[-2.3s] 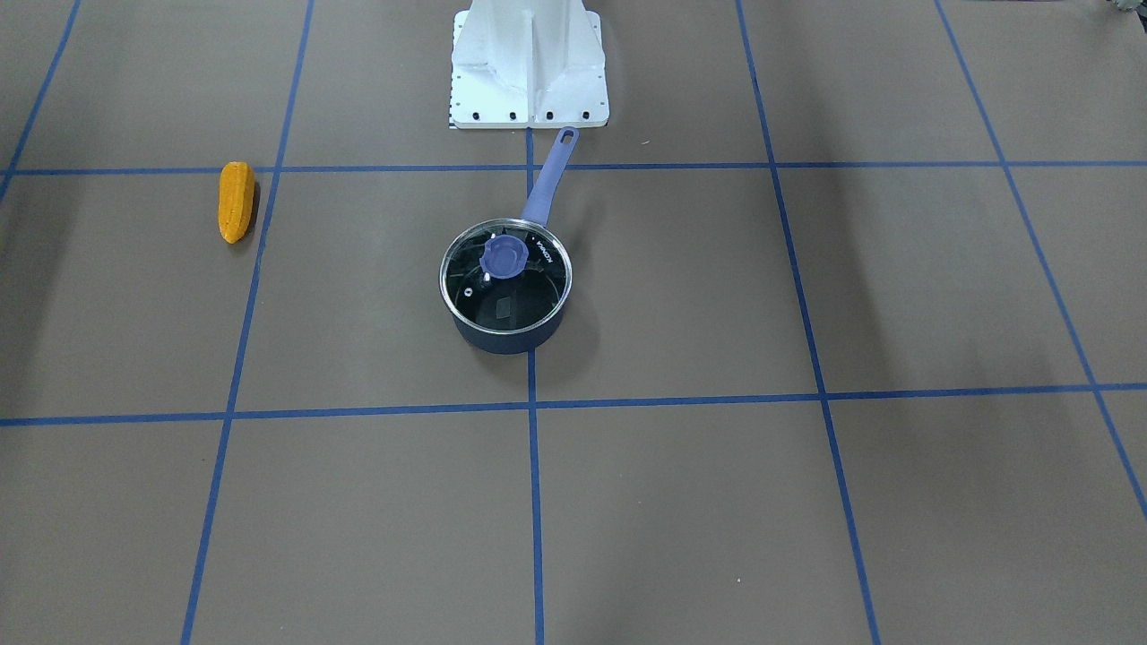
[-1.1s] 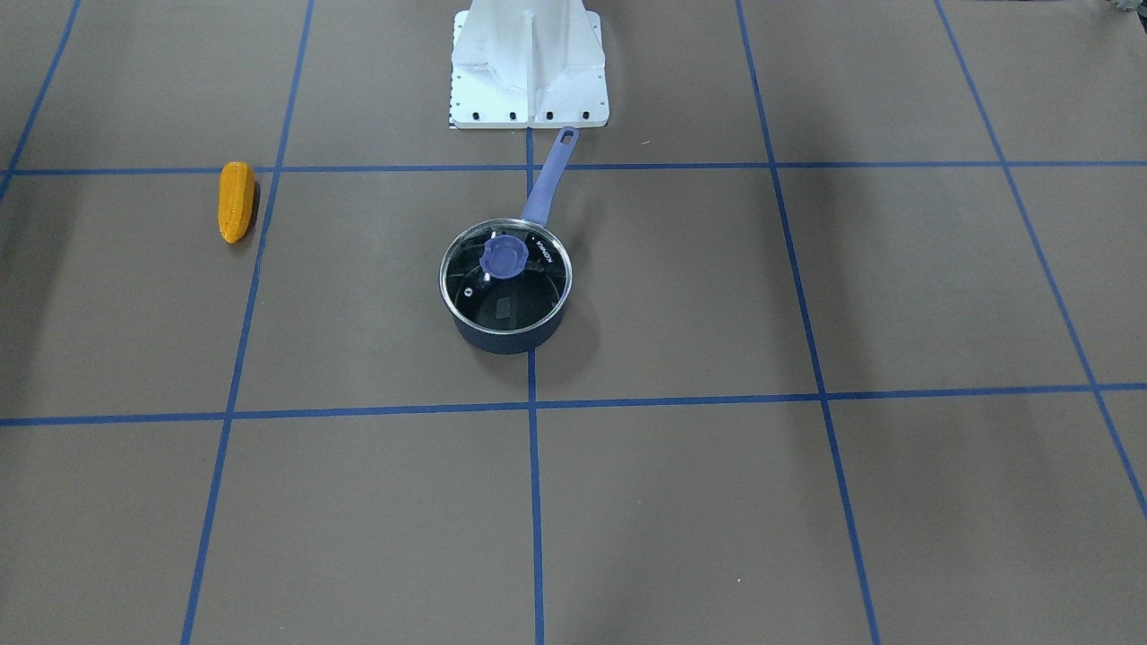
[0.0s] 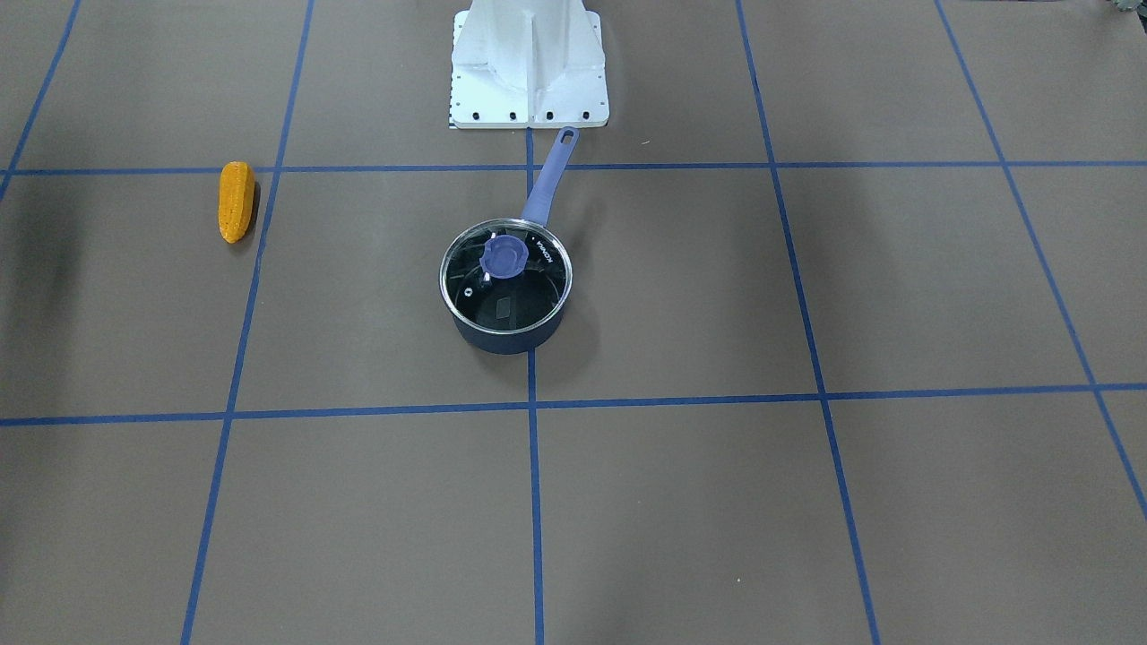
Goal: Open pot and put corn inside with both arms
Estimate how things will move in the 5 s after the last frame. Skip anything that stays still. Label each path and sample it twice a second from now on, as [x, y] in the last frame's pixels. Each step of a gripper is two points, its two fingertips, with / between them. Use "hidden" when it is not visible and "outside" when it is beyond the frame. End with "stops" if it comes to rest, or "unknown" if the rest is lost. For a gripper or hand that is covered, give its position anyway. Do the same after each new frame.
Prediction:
glass lid with blue knob: [505, 274] [505, 274] [505, 274] [505, 274] [505, 274] [505, 274] [505, 274] [504, 274] [519, 271] [597, 254] [675, 238]
robot's left gripper: outside/[1143, 260] [949, 323]/[875, 298] [713, 283]/[639, 272] [583, 246]/[512, 242] [546, 250]/[478, 251] [543, 252]/[477, 254] [536, 256]/[477, 257] [528, 263]/[479, 263] [524, 264]/[478, 263] [526, 241]/[477, 239] [634, 216]/[585, 207]

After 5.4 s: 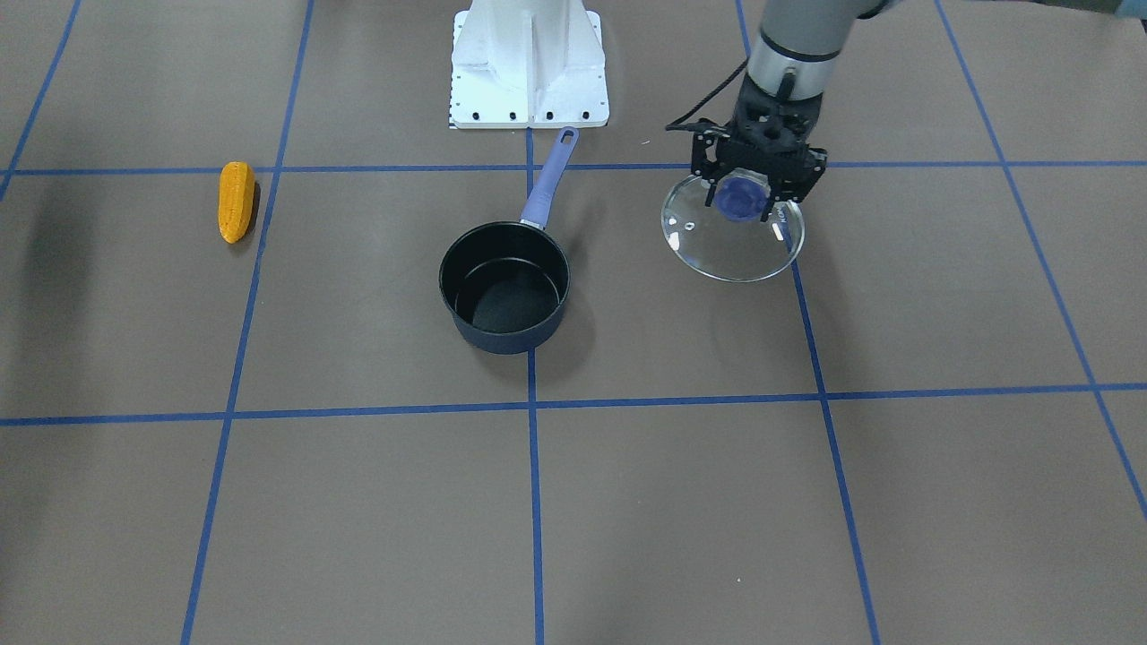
glass lid with blue knob: [733, 226] [799, 236] [865, 247] [911, 255] stops
robot's left gripper: [756, 218]/[708, 204] [907, 234]/[865, 215] [934, 255]/[899, 235] [936, 256]/[901, 235] [950, 263]/[898, 234] [1012, 268]/[956, 239] outside/[1131, 233] outside stops
robot's right gripper: outside outside outside outside outside outside [94, 273]/[15, 291] [207, 230]/[137, 239] [244, 206]/[181, 209] [265, 204]/[208, 205] [257, 210]/[229, 210]

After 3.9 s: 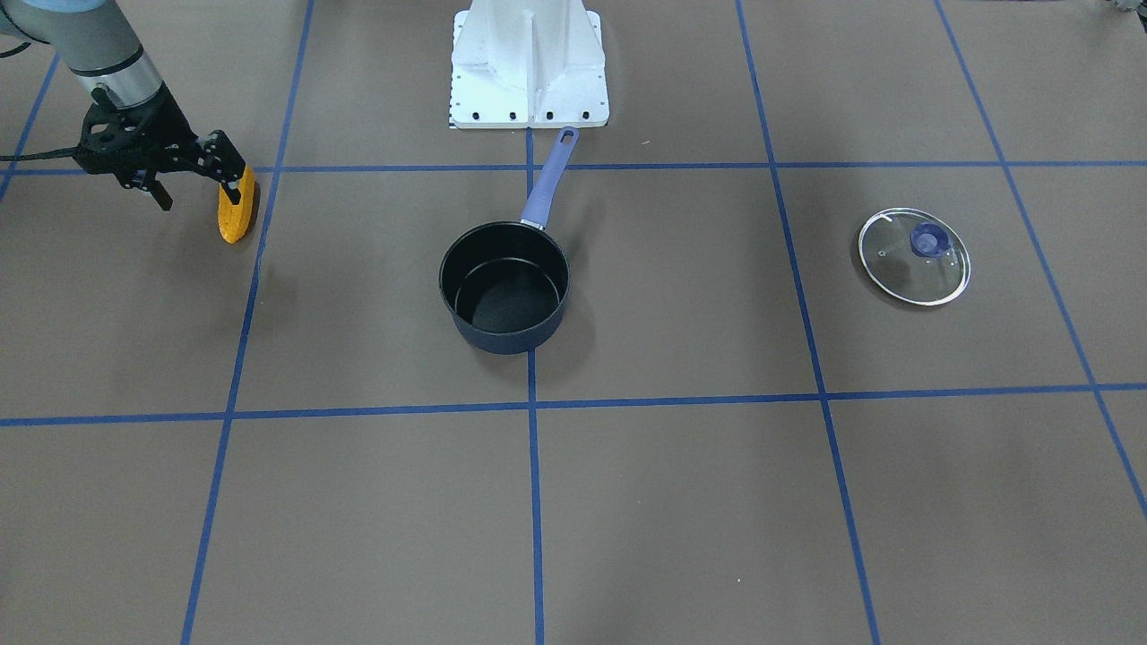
yellow corn cob: [235, 201] [238, 201] [241, 202] [276, 208] [378, 225] [479, 242] [494, 269] [500, 297] stops
robot's right gripper: [236, 208]/[172, 213] [264, 204]/[205, 205] [256, 210]/[225, 210] [278, 210]/[250, 213] [406, 244]/[375, 247] [493, 242]/[461, 244] [545, 284]/[514, 282] [518, 299]/[488, 297] [508, 299]/[479, 297] [531, 292]/[467, 289] [461, 317]/[385, 319]

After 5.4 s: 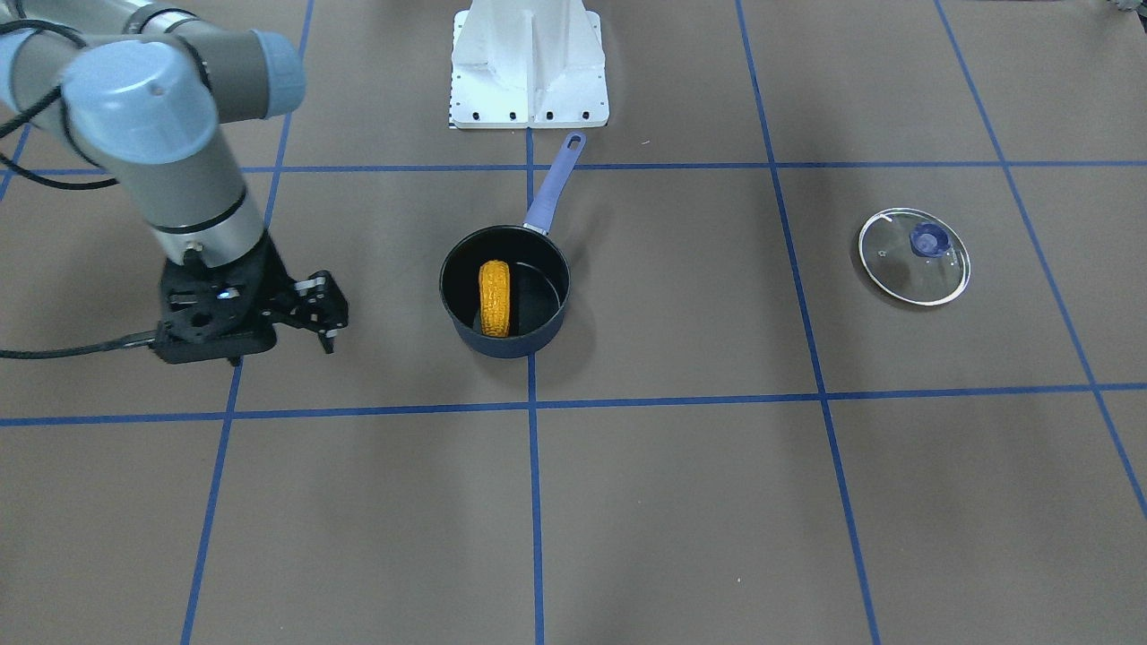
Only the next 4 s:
robot's right gripper: [329, 353]/[243, 363] [69, 362]/outside outside outside outside stops

